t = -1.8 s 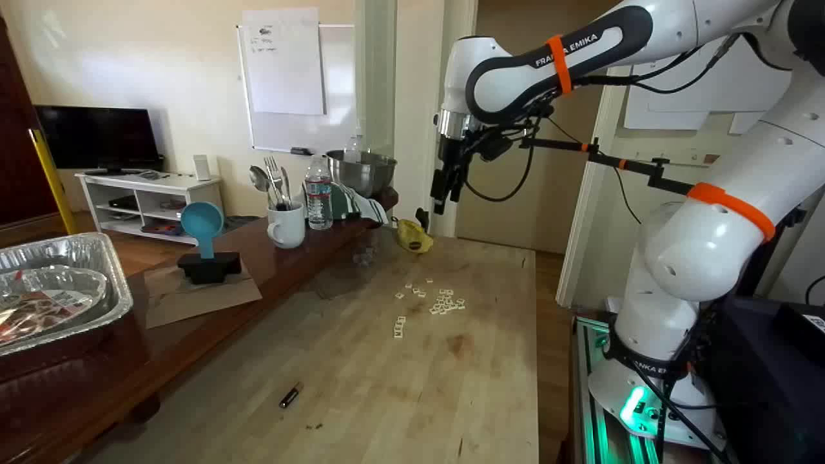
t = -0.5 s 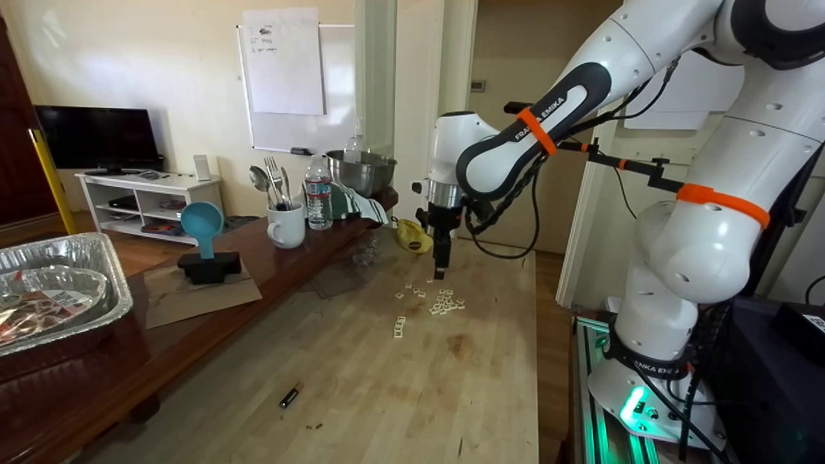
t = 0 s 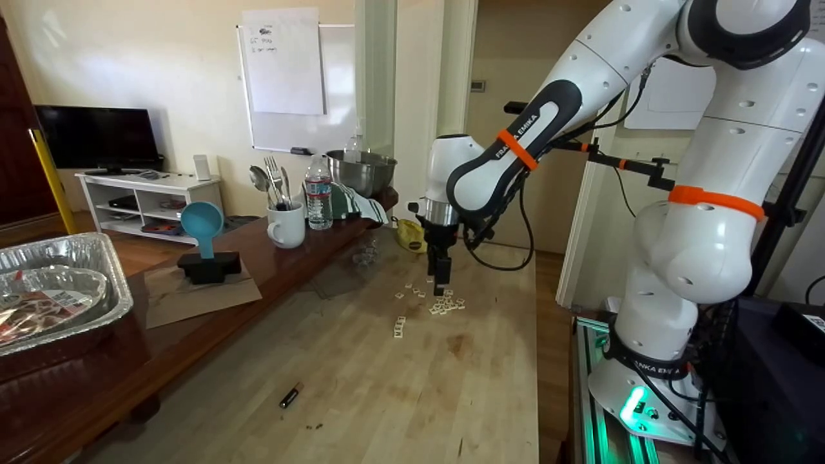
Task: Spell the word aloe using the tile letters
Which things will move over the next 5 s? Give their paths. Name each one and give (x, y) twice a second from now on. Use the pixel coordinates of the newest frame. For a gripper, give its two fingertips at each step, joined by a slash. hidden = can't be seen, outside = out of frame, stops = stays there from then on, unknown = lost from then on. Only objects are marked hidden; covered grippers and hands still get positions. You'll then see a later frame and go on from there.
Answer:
gripper: (432, 275)/(438, 294) (428, 279)/(435, 299) (430, 298)/(434, 311) (431, 308)/(431, 309) (430, 310)/(430, 310) (429, 311)/(429, 311) (428, 312)/(428, 313) (429, 313)/(429, 314) (432, 310)/(431, 310) (438, 309)/(438, 309) (436, 304)/(436, 305)

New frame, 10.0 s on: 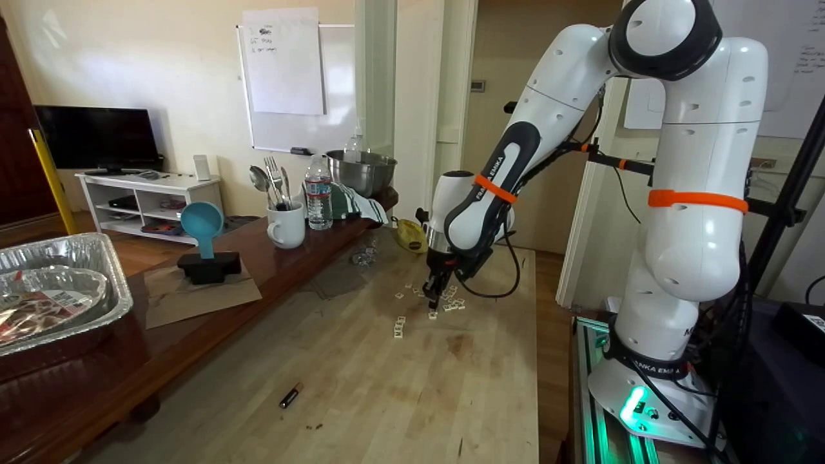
gripper: (433, 307)/(433, 307) (431, 308)/(431, 309) (434, 309)/(434, 309) (434, 304)/(434, 304) (431, 291)/(431, 291) (427, 279)/(427, 279) (422, 279)/(422, 279) (425, 277)/(425, 277) (428, 278)/(428, 278) (424, 281)/(424, 281) (422, 285)/(422, 286)

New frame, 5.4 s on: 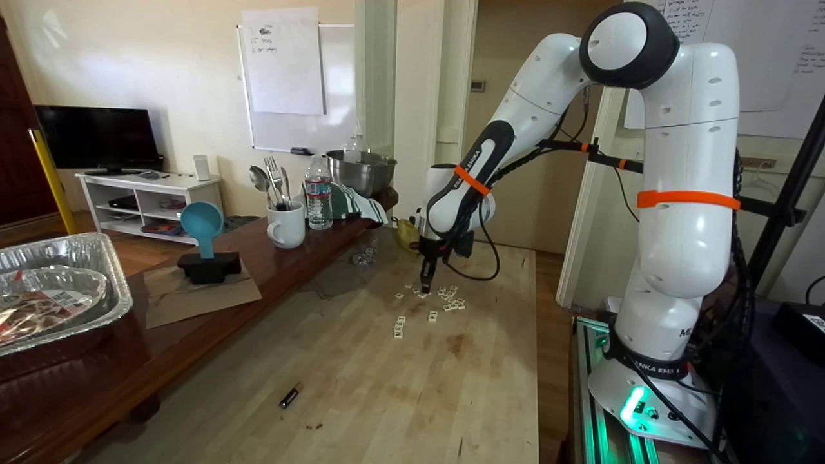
white letter tile O: (425, 293) (429, 298) (432, 303) (433, 307) stops
gripper: (426, 292)/(426, 292) (431, 298)/(431, 298) (432, 300)/(432, 300) (434, 304)/(434, 304) (435, 307)/(435, 307) (434, 308)/(434, 308) (434, 311)/(433, 311) (433, 312)/(433, 312) (433, 312)/(433, 312) (431, 307)/(431, 307) (433, 298)/(433, 298)

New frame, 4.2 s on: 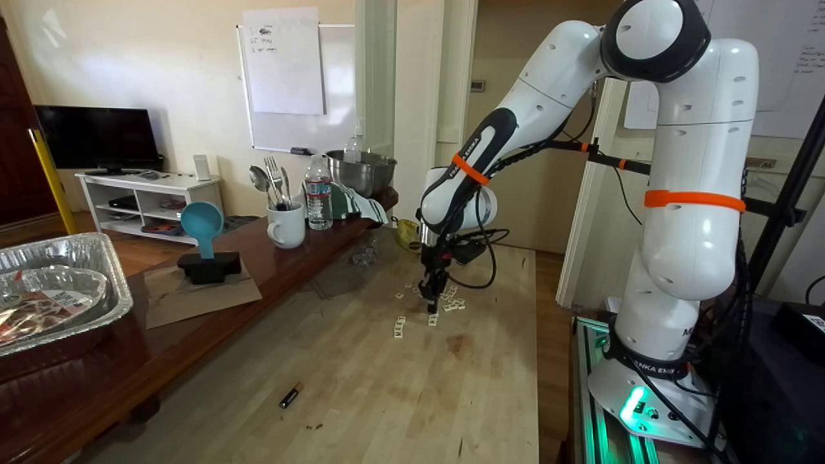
gripper: (433, 311)/(432, 311) (431, 304)/(431, 304) (432, 291)/(432, 291) (425, 288)/(425, 288) (410, 303)/(410, 304) (401, 319)/(401, 319) (402, 325)/(402, 325) (403, 325)/(403, 325) (412, 324)/(412, 324) (418, 318)/(418, 318) (421, 312)/(421, 313)

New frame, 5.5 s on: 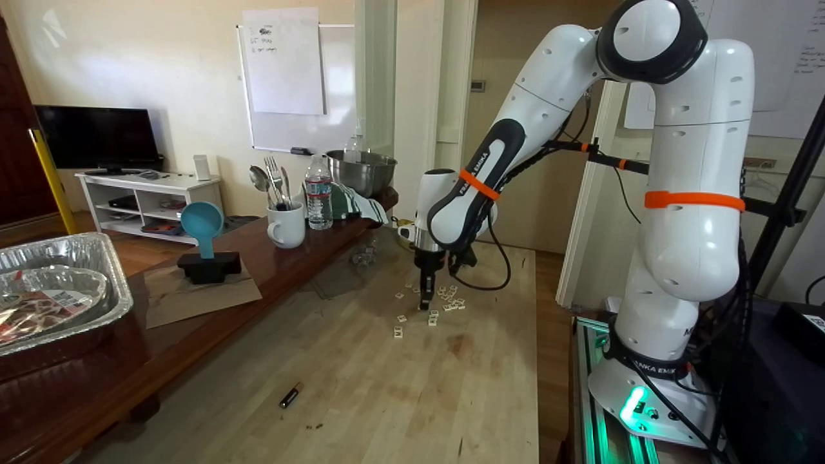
gripper: (424, 308)/(424, 308) (426, 306)/(426, 307) (426, 302)/(426, 302) (420, 291)/(420, 292) (417, 297)/(417, 297) (420, 303)/(420, 304) (422, 304)/(422, 304) (425, 305)/(425, 305) stops

